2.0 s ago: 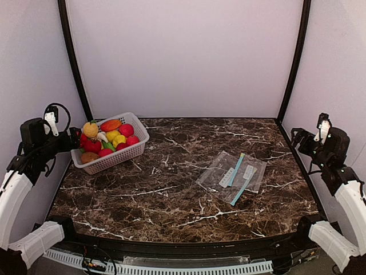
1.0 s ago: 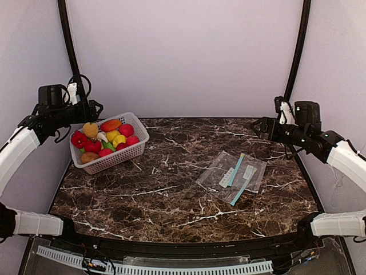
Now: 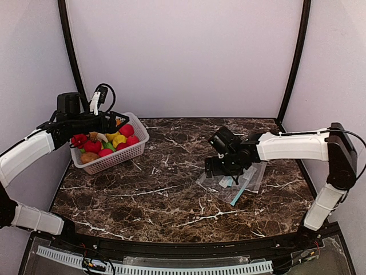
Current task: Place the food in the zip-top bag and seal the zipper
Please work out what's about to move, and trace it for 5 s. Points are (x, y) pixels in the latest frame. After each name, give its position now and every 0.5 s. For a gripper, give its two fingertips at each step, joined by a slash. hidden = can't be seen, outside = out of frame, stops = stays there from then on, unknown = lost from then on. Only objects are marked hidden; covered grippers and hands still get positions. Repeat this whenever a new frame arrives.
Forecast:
large clear zip-top bag: (227, 176) (228, 176) (230, 176) (229, 175) (213, 166) (194, 171) (185, 172) (185, 173) (186, 172) (184, 165) (178, 150)
left gripper: (129, 119)/(118, 131) (129, 119)/(118, 131) (129, 119)/(118, 131) (132, 120)/(121, 132) (152, 129)/(139, 138) (172, 146)/(162, 154) (172, 149)/(163, 158) (170, 156)/(165, 160) (169, 158)/(168, 159) (168, 151)/(168, 153) (162, 132)/(161, 134)
right gripper: (206, 168)/(208, 177) (206, 167)/(215, 167) (209, 166)/(215, 166) (208, 164)/(211, 164) (199, 153)/(200, 155) (182, 159)/(183, 162) (171, 161)/(171, 163) (167, 165)/(168, 167) (167, 167)/(170, 171) (174, 163)/(184, 177) (199, 144)/(211, 157)

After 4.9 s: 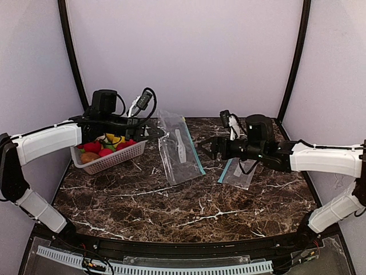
large clear zip-top bag: (178, 150) (176, 150) (174, 155) (177, 155) (186, 153) (191, 155) (176, 179) (175, 184) (173, 183) (173, 186) (173, 187)
left gripper: (165, 132)/(164, 135) (156, 132)/(156, 135) (156, 137)/(156, 139) (153, 134)/(153, 137) (144, 120)/(146, 128) (141, 112)/(143, 124) (164, 134)/(161, 149) (167, 147)/(167, 154) (170, 155)/(170, 158) (172, 160)/(172, 162) (173, 162)/(172, 164)
right gripper: (198, 144)/(212, 159) (201, 145)/(207, 153) (198, 146)/(201, 152) (197, 148)/(197, 150) (203, 146)/(203, 148) (205, 147)/(206, 149) (191, 166)/(192, 169) (189, 171)/(190, 173) (187, 166)/(189, 170) (177, 156)/(179, 160) (174, 155)/(175, 159)

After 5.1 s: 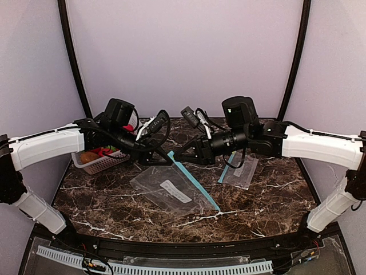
large clear zip-top bag: (173, 187) (173, 187) (172, 187) (173, 186) (173, 186) (171, 185) (169, 182) (164, 175) (160, 168) (158, 165) (153, 161)
left gripper: (173, 162)/(172, 164) (173, 162)/(172, 164) (173, 162)/(172, 164) (173, 161)/(173, 163) (173, 161)/(173, 163) (172, 159)/(172, 161) (169, 154)/(169, 156) (164, 146)/(163, 148) (158, 139)/(158, 141) (155, 135)/(154, 137) (151, 130)/(150, 133)
right gripper: (174, 156)/(175, 159) (173, 157)/(174, 159) (173, 156)/(174, 159) (174, 156)/(174, 159) (174, 156)/(174, 158) (175, 157)/(175, 159) (176, 158)/(176, 161) (176, 160)/(177, 162) (176, 161)/(177, 163) (176, 162)/(177, 164) (177, 166)/(178, 168)

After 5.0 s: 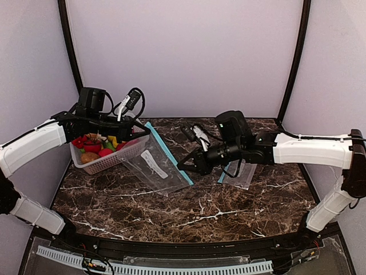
large clear zip-top bag: (153, 161) (149, 159) (149, 158) (150, 157) (157, 158) (166, 172) (167, 175) (167, 174) (167, 174) (174, 170) (192, 160)
left gripper: (151, 131)/(150, 133) (147, 128)/(146, 130) (145, 127)/(145, 129) (147, 128)/(146, 130) (153, 131)/(152, 133) (161, 144)/(161, 146) (164, 148)/(163, 150) (164, 148)/(163, 150) (164, 148)/(163, 150) (162, 138)/(163, 149) (165, 138)/(163, 143)
right gripper: (177, 166)/(178, 168) (179, 170)/(180, 172) (180, 173)/(181, 175) (183, 174)/(183, 177) (185, 170)/(187, 174) (184, 160)/(186, 165) (183, 163)/(185, 166) (181, 164)/(182, 167) (181, 164)/(182, 167) (187, 160)/(188, 162) (201, 152)/(202, 154)

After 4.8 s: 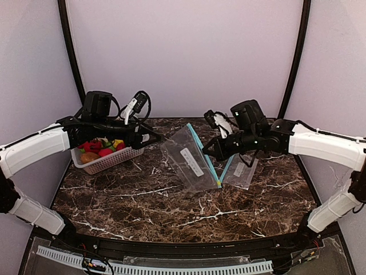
large clear zip-top bag: (191, 160) (195, 161) (198, 168) (196, 166) (194, 165) (185, 160) (181, 157) (184, 165) (189, 161) (209, 154) (203, 164)
left gripper: (162, 135)/(160, 140) (170, 145)/(170, 150) (179, 146)/(181, 150) (182, 149)/(184, 153) (186, 153)/(186, 155) (182, 157)/(182, 159) (169, 155)/(169, 157) (165, 162)/(166, 165) (153, 153)/(159, 159) (128, 138)/(133, 144) (103, 127)/(109, 136)
right gripper: (202, 150)/(202, 152) (199, 156)/(200, 159) (189, 160)/(190, 162) (188, 158)/(188, 160) (188, 157)/(188, 159) (189, 148)/(190, 151) (198, 145)/(199, 147) (200, 154)/(201, 156) (202, 152)/(203, 154) (206, 147)/(208, 149) (198, 158)/(199, 160)

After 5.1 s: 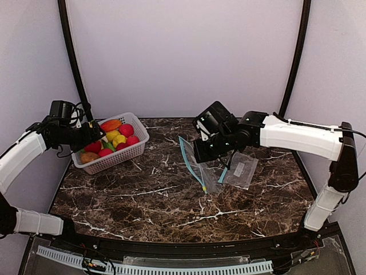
large clear zip-top bag: (201, 166) (200, 166) (200, 167) (200, 168) (200, 168) (198, 167) (192, 164) (189, 164) (185, 164) (191, 170) (193, 172)
red bell pepper: hidden (79, 139) (80, 139) (81, 139) (80, 136) (77, 139) (127, 143) (169, 158) (169, 155) (169, 163) (171, 162)
left gripper: (100, 126)/(106, 135) (83, 123)/(89, 133) (82, 124)/(87, 134) (82, 126)/(85, 136) (80, 124)/(83, 134) (75, 129)/(78, 138) (122, 138)/(120, 144) (162, 152)/(161, 158) (165, 149)/(164, 155) (167, 157)/(165, 161) (169, 156)/(168, 160)
right gripper: (196, 160)/(198, 162) (193, 159)/(194, 161) (191, 159)/(193, 161) (190, 159)/(192, 161) (189, 159)/(191, 161) (190, 157)/(192, 159) (187, 155)/(188, 157) (186, 155)/(187, 157) (184, 154)/(185, 156) (178, 155)/(179, 157) (174, 158)/(174, 160)

